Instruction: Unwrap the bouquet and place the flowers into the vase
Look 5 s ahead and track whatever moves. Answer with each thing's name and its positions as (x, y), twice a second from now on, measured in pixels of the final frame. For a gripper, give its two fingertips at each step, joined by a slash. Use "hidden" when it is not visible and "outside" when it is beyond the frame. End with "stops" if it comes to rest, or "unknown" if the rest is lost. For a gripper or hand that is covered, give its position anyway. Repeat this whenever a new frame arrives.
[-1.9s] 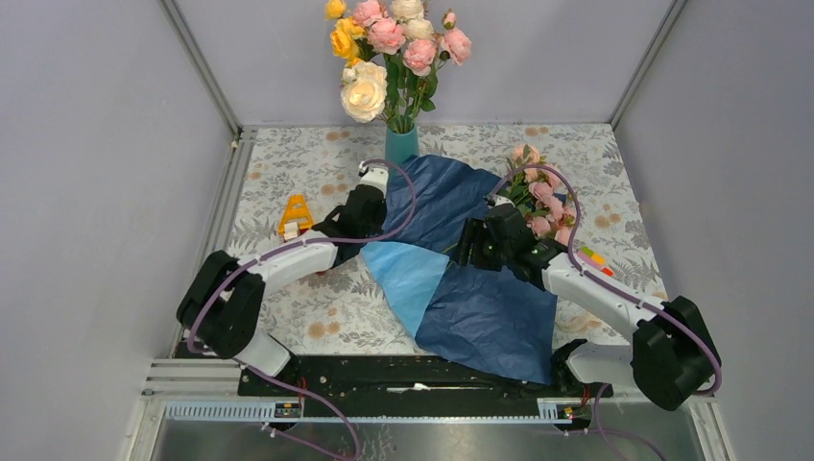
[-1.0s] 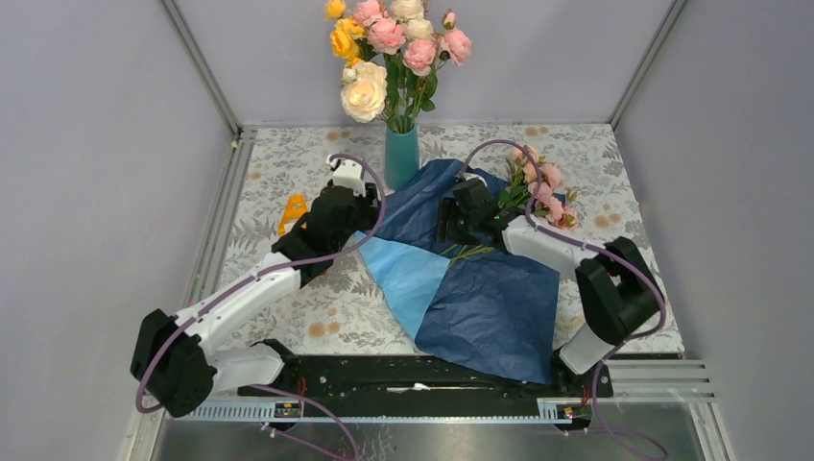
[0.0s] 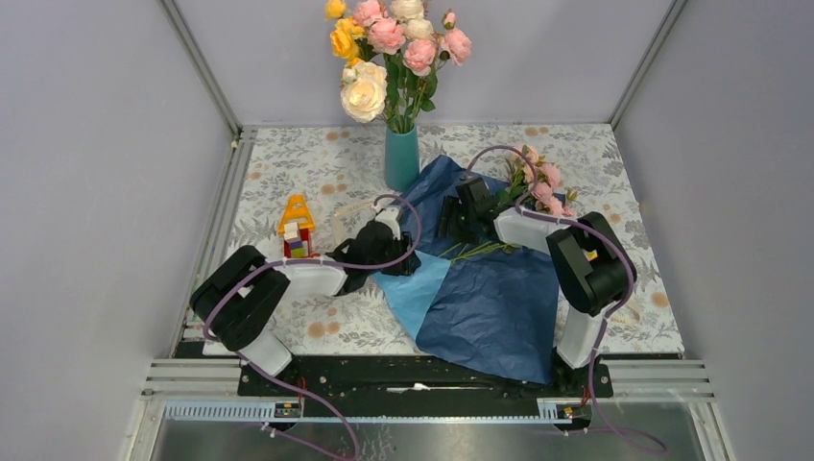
robot's left gripper: (406, 260)/(420, 262) (417, 278)/(430, 279) (385, 226)/(408, 225) (366, 237)/(388, 227) (390, 236)/(390, 235) (395, 232)/(395, 232) (362, 233)/(363, 233) (417, 215)/(418, 215) (415, 231)/(416, 231) (401, 226)/(402, 226) (402, 214)/(417, 215)
robot's right gripper: (437, 235)/(456, 238) (446, 243)/(465, 248) (447, 244)/(466, 248) (447, 245)/(467, 250) (454, 247)/(475, 252) (456, 248)/(477, 253) (456, 248)/(477, 253) (457, 248)/(477, 253) (457, 248)/(477, 253) (455, 248)/(477, 253) (443, 250)/(468, 253)

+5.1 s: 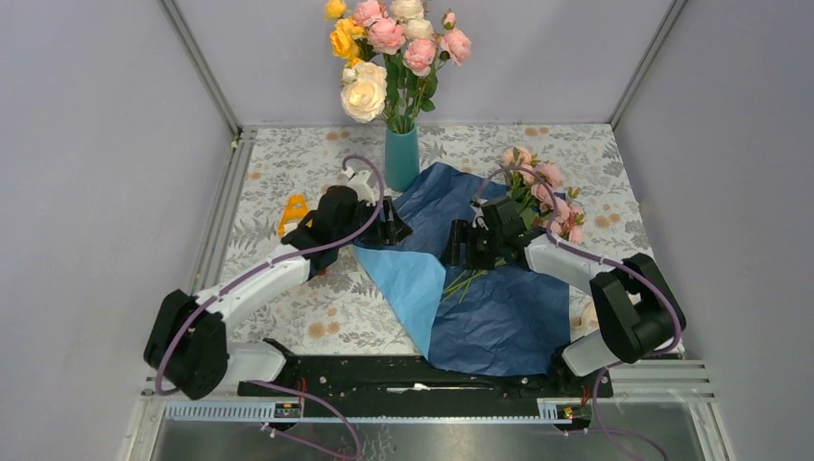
blue wrapping paper: (472, 269) (472, 269) (462, 273) (454, 276) stops
robot's left gripper: (393, 229)/(411, 230) (369, 243)/(390, 243) (357, 252)/(380, 251) (348, 262)/(373, 260) (355, 257)/(381, 258) (354, 258)/(382, 262) (383, 271)/(410, 279) (407, 275)/(433, 281) (397, 272)/(423, 277) (387, 271)/(413, 275) (380, 270)/(406, 272)
robot's right gripper: (440, 263)/(462, 265) (410, 278)/(424, 276) (360, 318)/(372, 312) (349, 331)/(362, 323) (363, 324)/(381, 312) (441, 266)/(465, 262) (508, 259)/(527, 266) (509, 248)/(522, 257) (499, 213)/(511, 220) stops

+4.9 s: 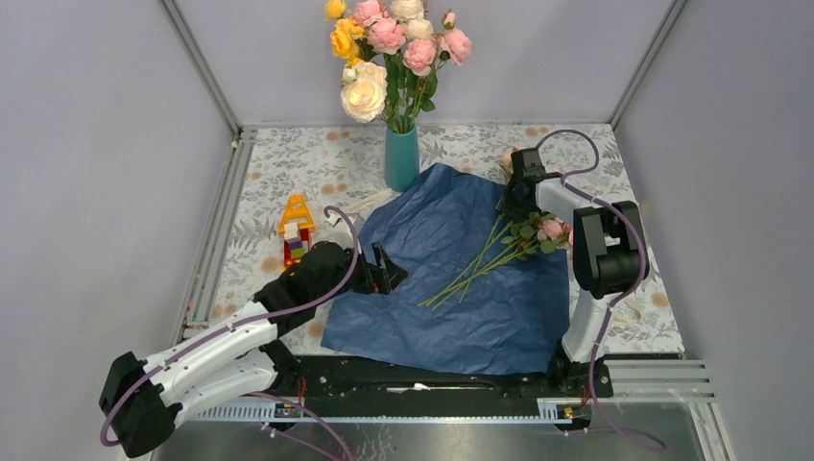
peach rose stem: (509, 197) (509, 196) (519, 170) (519, 137) (495, 103) (462, 56) (433, 26) (420, 18) (407, 29) (402, 38) (399, 47)
robot's left gripper: (381, 270)/(407, 272) (377, 271)/(403, 273) (371, 267)/(398, 269) (369, 256)/(393, 257) (344, 225)/(370, 226) (307, 218)/(340, 220) (299, 219)/(333, 220) stops
robot's right gripper: (500, 212)/(509, 217) (504, 210)/(504, 210) (514, 183)/(514, 183) (519, 171)/(519, 171) (495, 156)/(495, 156) (449, 91)/(449, 91) (430, 7)/(430, 7) (415, 20)/(415, 20) (408, 52)/(408, 52) (403, 75)/(403, 75) (402, 94)/(402, 94)

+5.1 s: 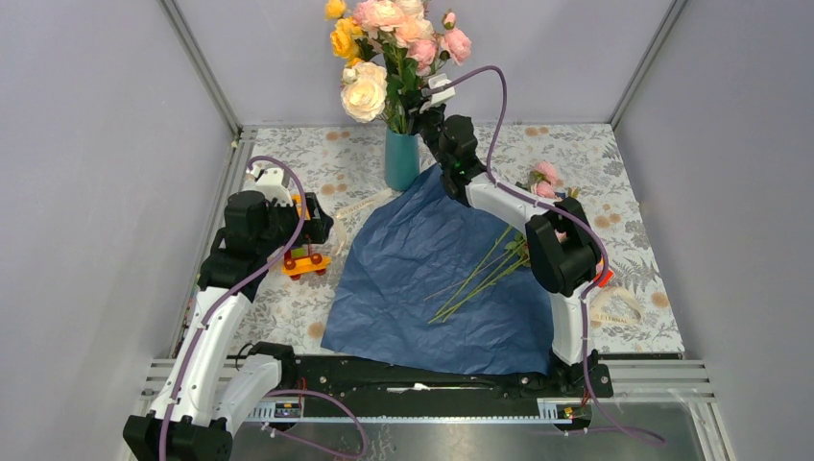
peach rose stem: (399, 48) (399, 61) stops
robot's left gripper: (296, 219)/(331, 219) (297, 219)/(331, 219) (297, 219)/(332, 219) (297, 219)/(332, 219) (306, 224)/(339, 223) (313, 228)/(344, 228) stops
robot's right gripper: (402, 95)/(402, 95) (404, 105)/(404, 105) (401, 116)/(409, 113) (406, 132)/(418, 127) (465, 146)/(487, 145) (538, 230)/(557, 244) (522, 263)/(529, 274) (520, 257)/(523, 262) stops

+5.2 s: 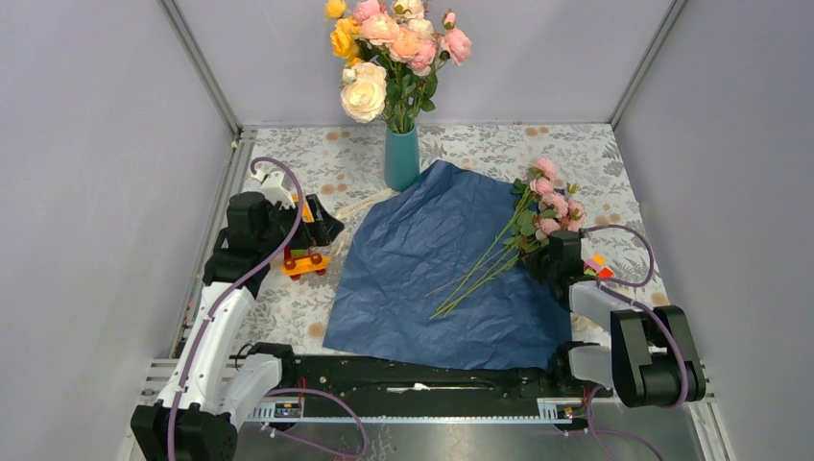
pink rose stem with bud: (532, 242) (550, 233) (556, 226) (535, 206) (496, 193) (470, 179) (464, 171) (464, 170) (469, 152) (452, 76) (441, 29)
robot's left gripper: (312, 226)/(342, 224) (312, 226)/(342, 224) (320, 227)/(348, 226) (408, 254)/(425, 265) (447, 271)/(451, 273) (447, 267)/(447, 267) (446, 264)/(446, 264) (444, 267)/(444, 268) (411, 247)/(430, 258) (297, 199)/(331, 199) (277, 210)/(312, 205)
robot's right gripper: (522, 256)/(522, 256) (538, 246)/(538, 246) (539, 237)/(539, 237) (514, 219)/(514, 219) (468, 216)/(468, 216) (459, 214)/(469, 213) (441, 213)/(454, 210) (439, 195)/(440, 195) (444, 188)/(444, 188) (435, 95)/(435, 95) (429, 35)/(429, 35)

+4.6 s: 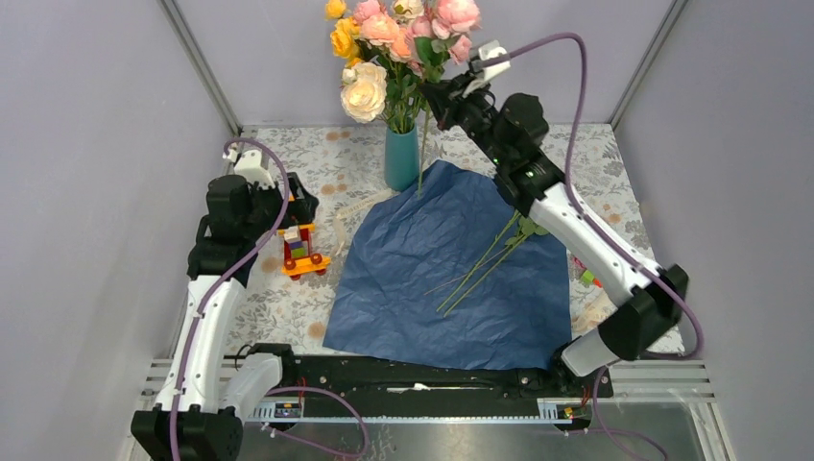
pink rose stem with bud: (444, 53) (440, 19) (436, 23) (434, 32) (431, 43) (429, 48) (428, 54) (425, 58) (421, 63) (416, 67) (415, 79)
robot's right gripper: (423, 82)/(423, 82) (434, 25)/(434, 25) (431, 19)/(431, 19) (424, 36)/(424, 36) (414, 58)/(414, 58) (417, 66)/(417, 66) (416, 67)/(416, 67) (413, 72)/(413, 72) (412, 81)/(412, 81) (407, 81)/(407, 81) (405, 100)/(405, 100)

